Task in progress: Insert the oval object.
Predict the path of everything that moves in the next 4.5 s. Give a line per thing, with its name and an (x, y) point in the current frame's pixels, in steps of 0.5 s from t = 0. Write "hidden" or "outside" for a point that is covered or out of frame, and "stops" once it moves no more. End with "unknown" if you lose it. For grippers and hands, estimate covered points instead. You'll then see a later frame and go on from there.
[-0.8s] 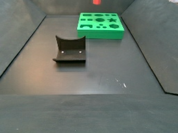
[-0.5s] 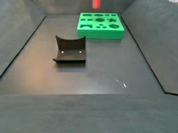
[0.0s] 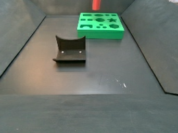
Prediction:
red oval peg: (97, 5) (97, 5) (98, 5) (99, 6) (101, 7) (102, 7) (98, 8) stops

